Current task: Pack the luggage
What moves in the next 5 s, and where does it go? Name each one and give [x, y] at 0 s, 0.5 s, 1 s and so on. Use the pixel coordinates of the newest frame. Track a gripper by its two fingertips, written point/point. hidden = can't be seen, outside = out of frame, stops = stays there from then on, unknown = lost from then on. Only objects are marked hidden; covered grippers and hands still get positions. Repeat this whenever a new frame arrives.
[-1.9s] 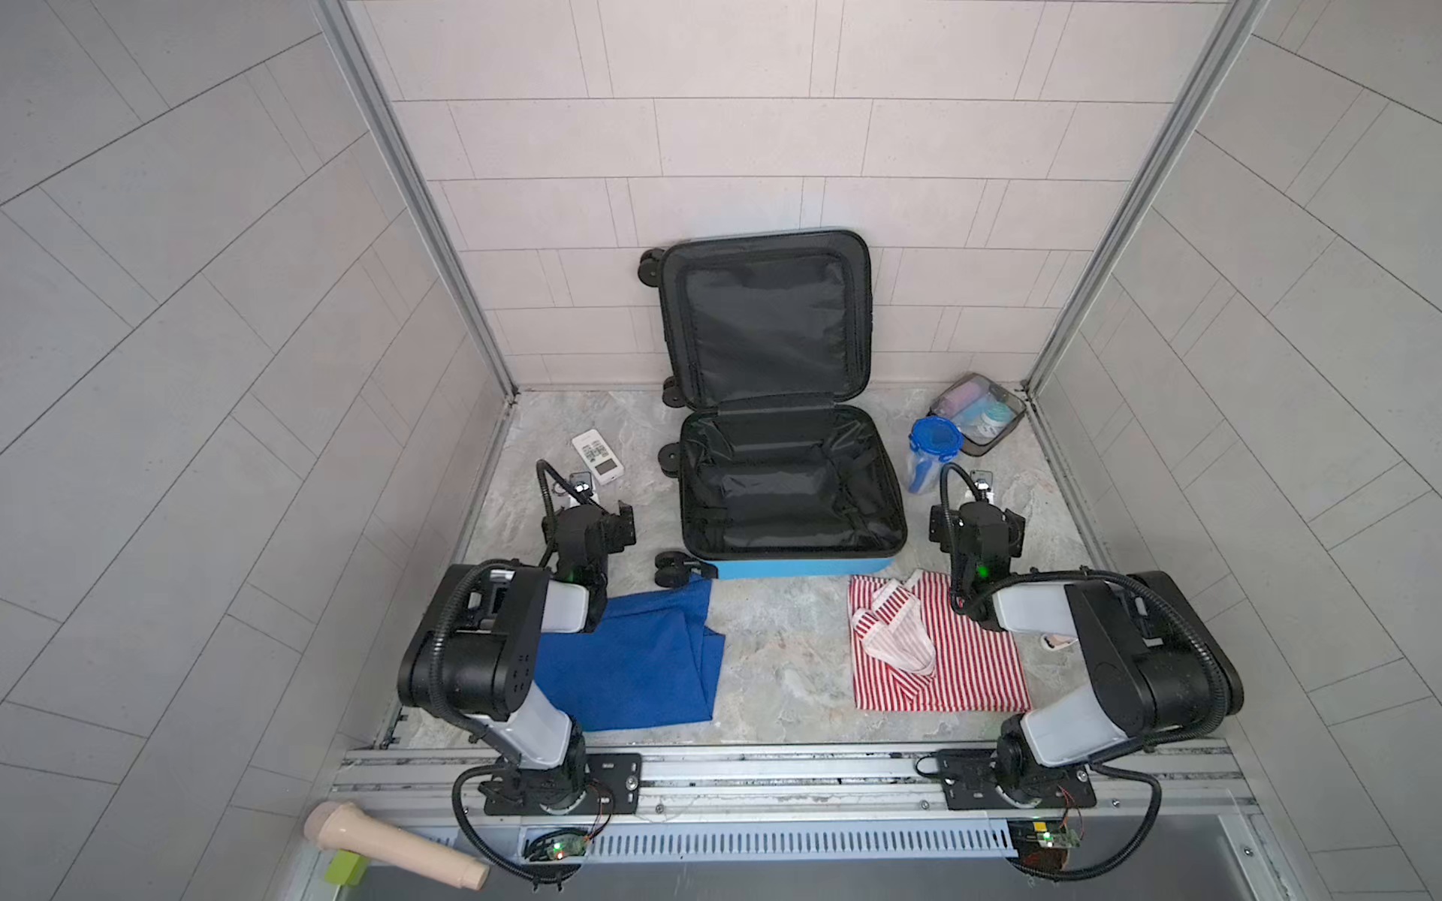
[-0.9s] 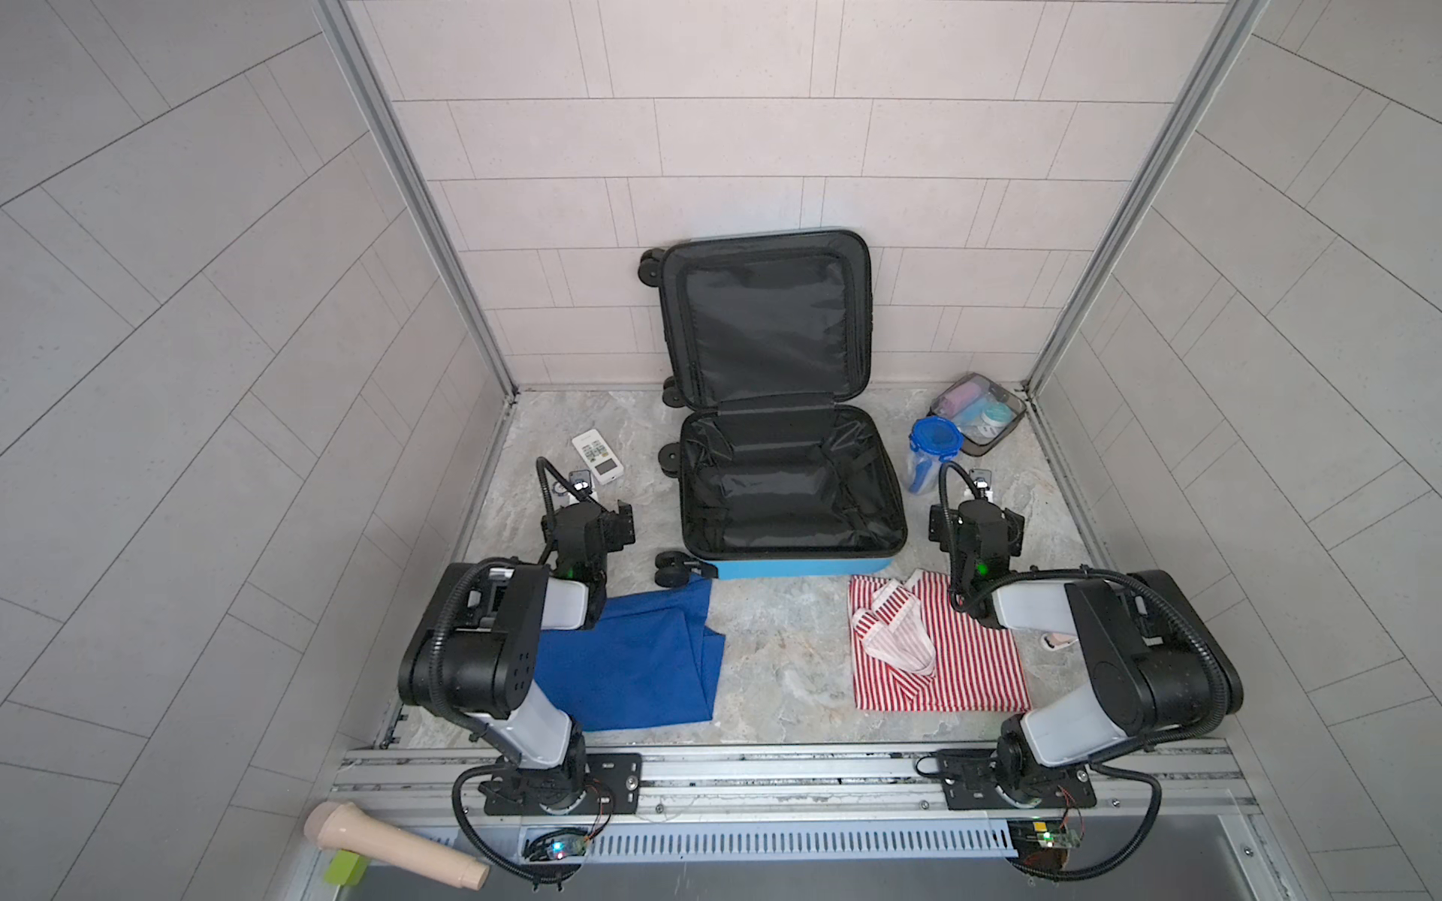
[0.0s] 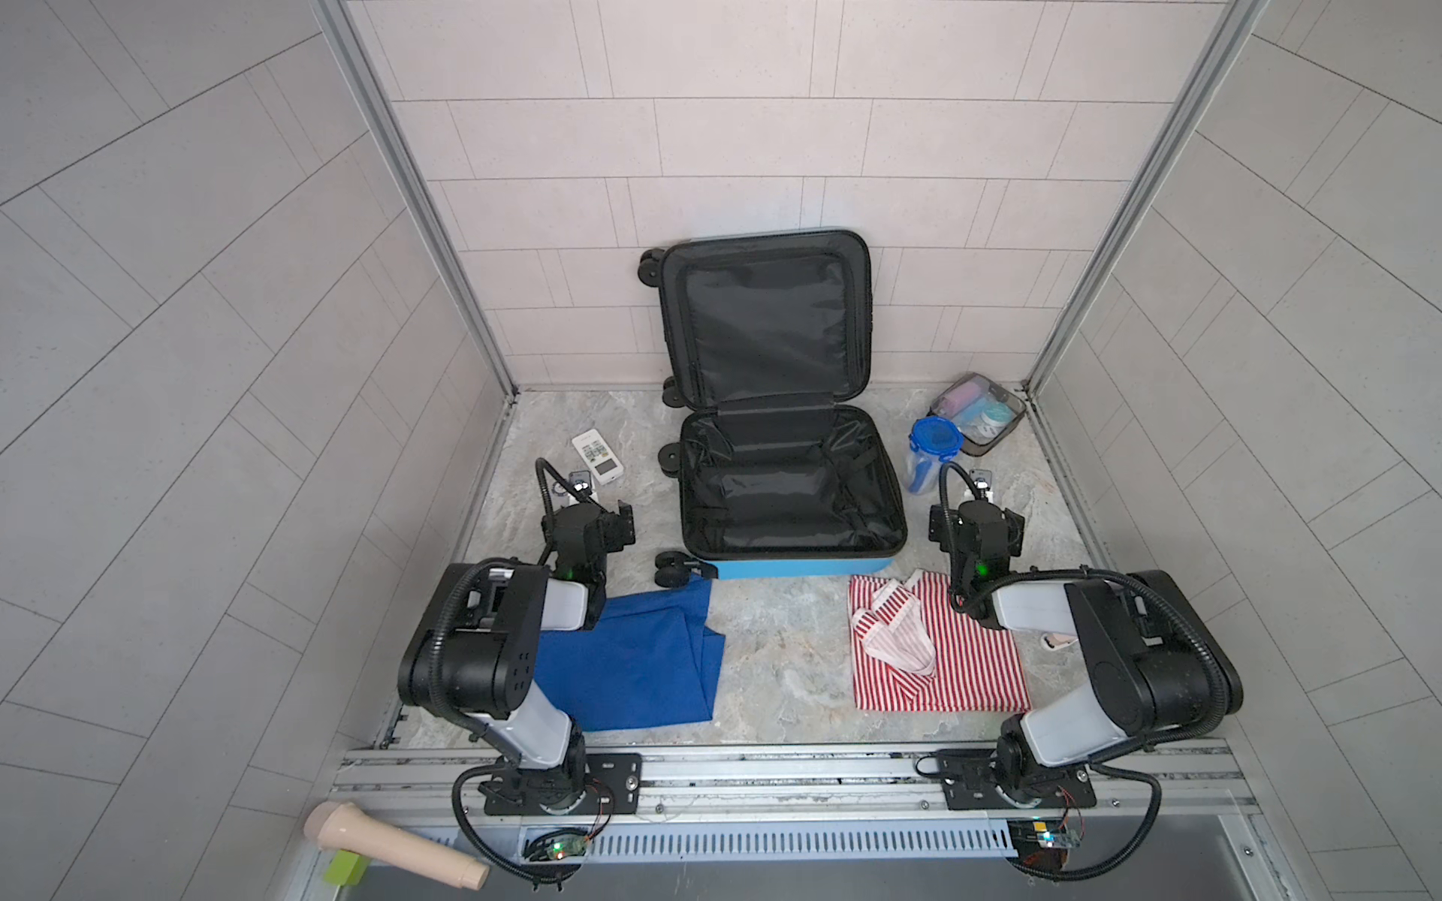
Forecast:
left gripper: [572, 509]/[622, 509] [572, 509]/[622, 509] [572, 509]/[622, 509] [571, 509]/[622, 509] [550, 487]/[607, 485] [520, 451]/[573, 450] [602, 548]/[634, 570] [657, 607]/[673, 637] [665, 617]/[680, 646] [657, 614]/[673, 641] [635, 590]/[655, 617]
right gripper: [942, 509]/[998, 514] [942, 509]/[998, 514] [942, 509]/[998, 514] [942, 509]/[998, 514] [955, 497]/[1015, 503] [998, 473]/[1046, 473] [879, 539]/[897, 562] [761, 609]/[763, 642] [708, 634]/[708, 666] [688, 645]/[690, 669] [699, 653]/[700, 663]

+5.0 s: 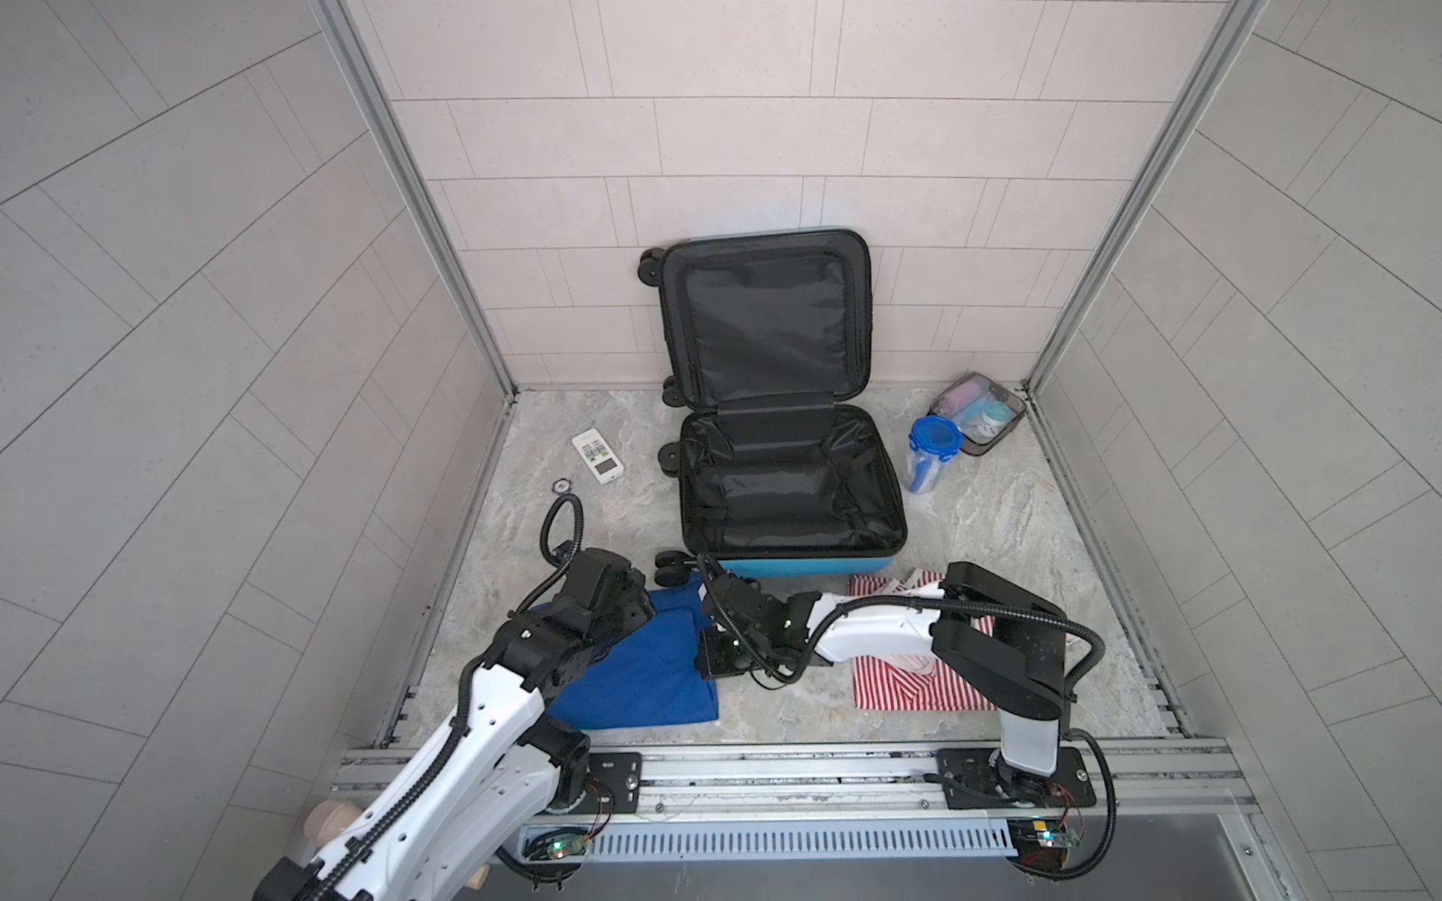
blue folded garment: [626, 658] [730, 646] [766, 640] [765, 636] [764, 623] [771, 544] [804, 461] [798, 476] [792, 492] [808, 497] [827, 496]
left gripper: [633, 588]/[653, 615] [656, 604]/[667, 631] [705, 615]/[712, 644] [713, 625]/[715, 633] [714, 613]/[716, 619] [715, 544]/[717, 550] [759, 458]/[761, 465] [748, 466]/[750, 473] [738, 475]/[740, 482] stops
right gripper: [701, 653]/[701, 662] [807, 642]/[807, 651] [838, 633]/[838, 642] [831, 629]/[831, 638] [819, 617]/[819, 626] [836, 541]/[836, 548] [862, 455]/[862, 462] [855, 461]/[855, 467] [847, 466]/[847, 473] [855, 458]/[855, 465] [864, 459]/[864, 466]

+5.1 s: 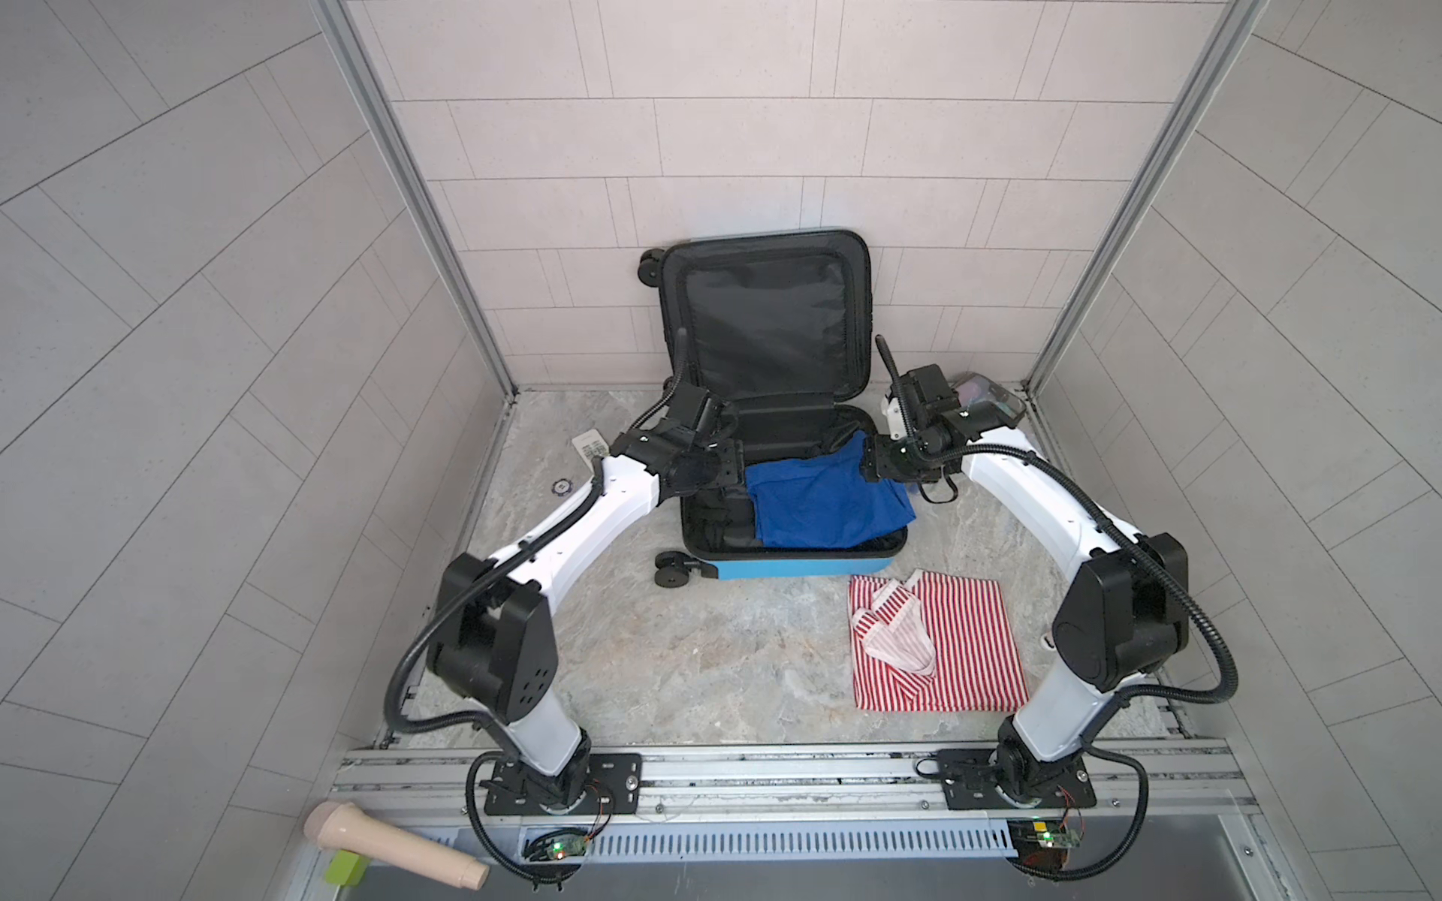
blue folded garment: [829, 496] [829, 496] [829, 496] [818, 498] [795, 498] stops
red and white striped shirt: [935, 642] [935, 642] [935, 642] [935, 642] [935, 642] [935, 642] [935, 642] [929, 643] [900, 650] [871, 656] [848, 661]
left gripper: [741, 466]/[741, 482] [762, 487]/[762, 509] [775, 493]/[775, 502] [757, 482]/[757, 491] [735, 478]/[734, 490] [730, 467]/[725, 491] [712, 473]/[707, 503] [713, 568]/[703, 600] [709, 583]/[704, 613] [705, 597]/[705, 627] [705, 610]/[707, 639]
right gripper: [865, 460]/[865, 466] [865, 460]/[865, 466] [865, 460]/[865, 466] [861, 460]/[863, 471] [867, 448]/[871, 473] [892, 473]/[896, 505] [860, 586]/[870, 619] [834, 635]/[847, 670] [811, 644]/[825, 676] [789, 652]/[802, 681] [767, 658]/[780, 686]

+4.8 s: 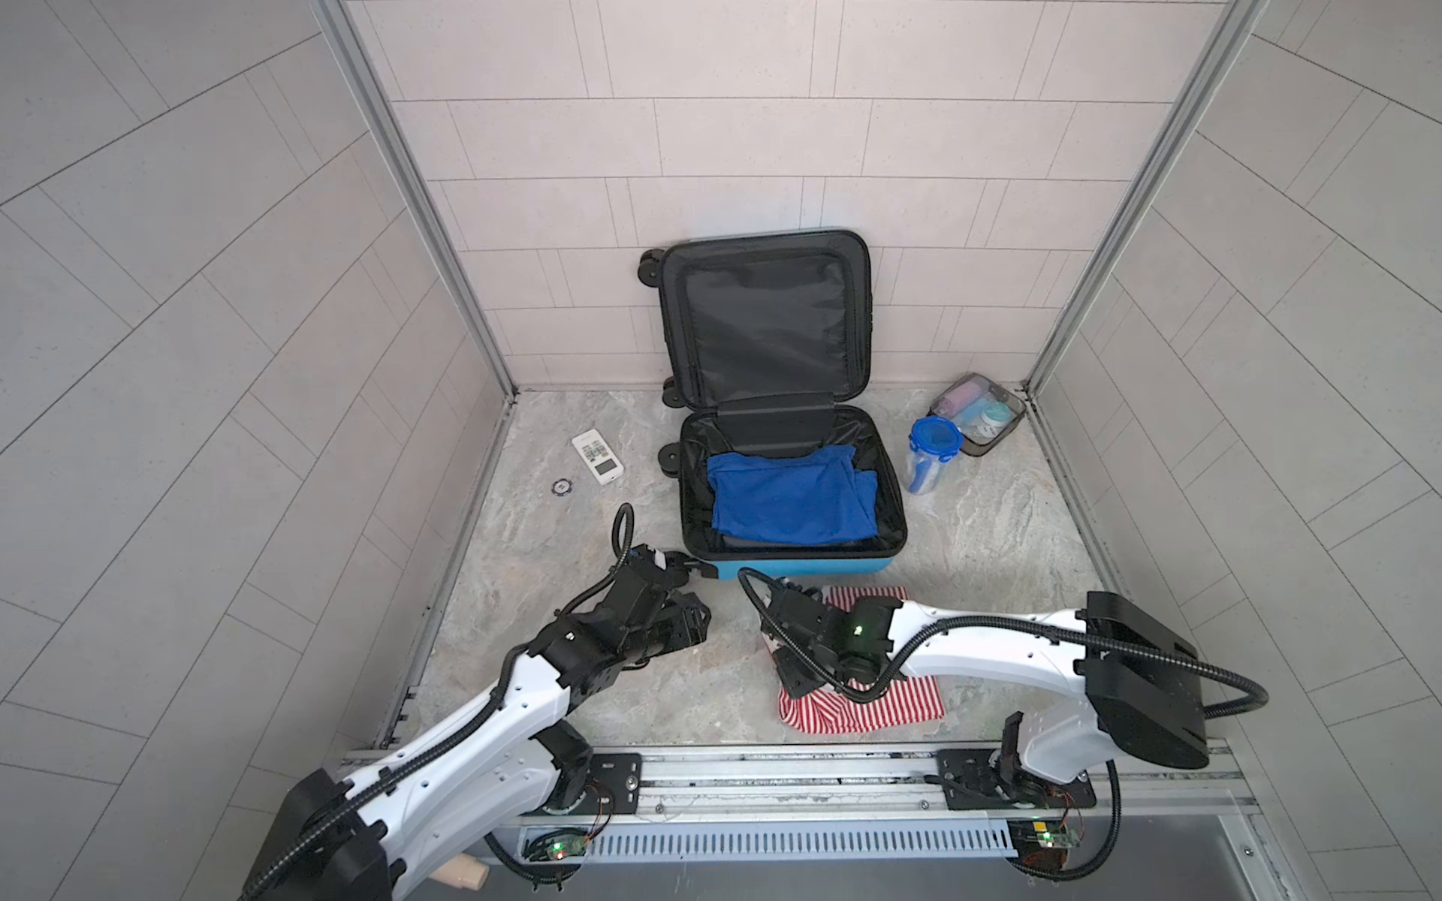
red and white striped shirt: [854, 660] [838, 662] [838, 662] [840, 662] [842, 662] [843, 662] [843, 662] [841, 662] [838, 660] [829, 633] [803, 529]
left gripper: [703, 606]/[705, 635] [707, 617]/[710, 644] [750, 633]/[748, 660] [789, 635]/[782, 662] [795, 635]/[788, 656] [784, 643]/[781, 654] [780, 644]/[778, 653] [781, 644]/[779, 653] [786, 637]/[784, 646] [786, 608]/[784, 617] [772, 511]/[771, 520]
right gripper: [775, 658]/[789, 685] [755, 658]/[768, 687] [775, 651]/[791, 687] [802, 637]/[816, 673] [804, 633]/[818, 670] [812, 626]/[823, 664] [875, 619]/[881, 653] [890, 635]/[893, 653] [892, 646]/[892, 653] [872, 599]/[872, 606] [844, 508]/[844, 515]

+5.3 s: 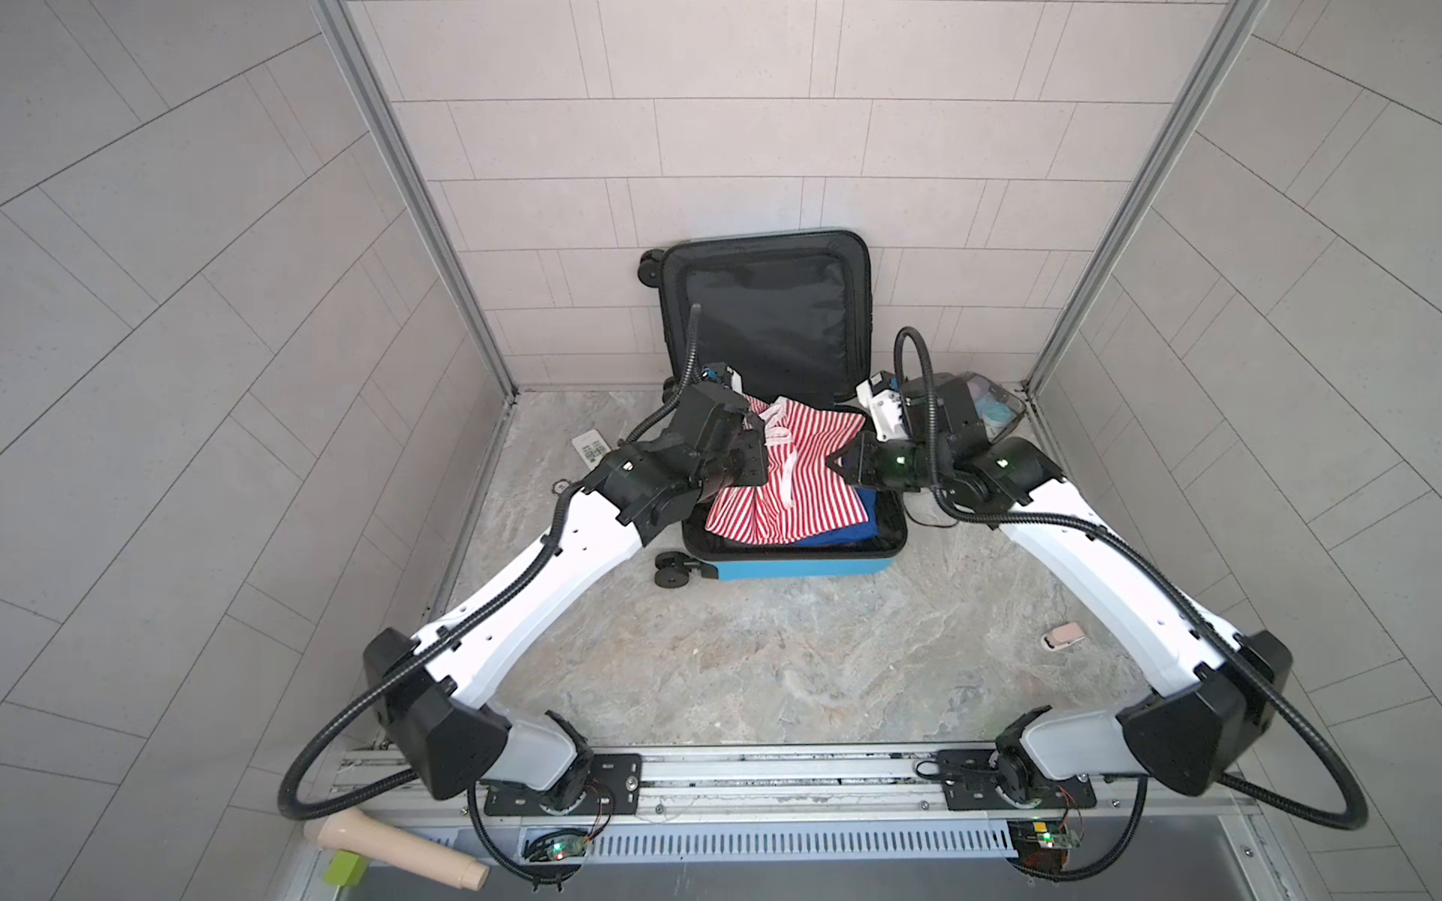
left gripper: [764, 460]/[764, 469] [756, 468]/[756, 477] [751, 471]/[749, 481] [751, 464]/[745, 480] [752, 457]/[740, 478] [752, 470]/[741, 497] [751, 490]/[743, 524] [765, 544]/[757, 581] [743, 538]/[737, 577] stops
right gripper: [829, 460]/[829, 466] [826, 460]/[826, 468] [832, 451]/[833, 463] [856, 425]/[857, 445] [879, 399]/[881, 428] [926, 399]/[934, 430] [981, 408]/[997, 439] [984, 414]/[1001, 444] [975, 425]/[986, 442] [981, 433]/[989, 445] [991, 440]/[997, 450]

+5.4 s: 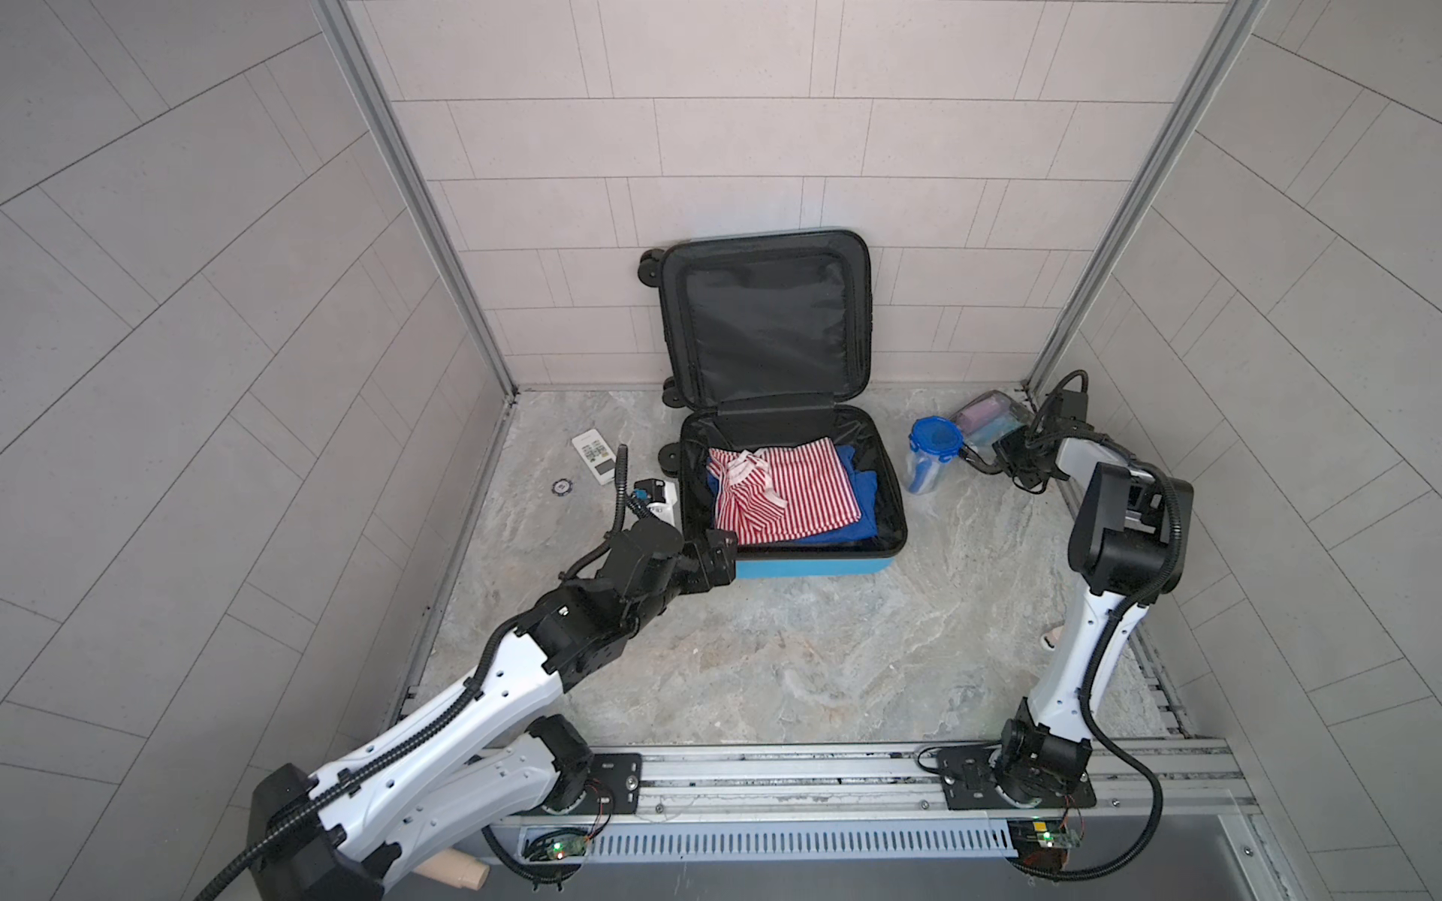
clear toiletry bag: [991, 430] [999, 454] [994, 500] [980, 541] [971, 554] [979, 548] [1001, 531] [1022, 514] [977, 496] [834, 476] [748, 464]
left gripper: [737, 536]/[732, 577] [757, 526]/[750, 569] [775, 526]/[767, 569] [798, 529]/[789, 573] [822, 529]/[810, 574] [836, 525]/[823, 570] [836, 516]/[823, 559] [836, 506]/[824, 547] [812, 492]/[804, 533] [754, 472]/[754, 514] [719, 460]/[723, 502]
right gripper: [1000, 446]/[1005, 455] [1012, 464]/[1017, 473] [1005, 512]/[1009, 521] [989, 556]/[994, 565] [982, 565]/[987, 574] [990, 555]/[995, 564] [1010, 539]/[1014, 548] [1029, 523]/[1034, 532] [986, 503]/[990, 512] [847, 477]/[850, 486] [764, 462]/[766, 471]

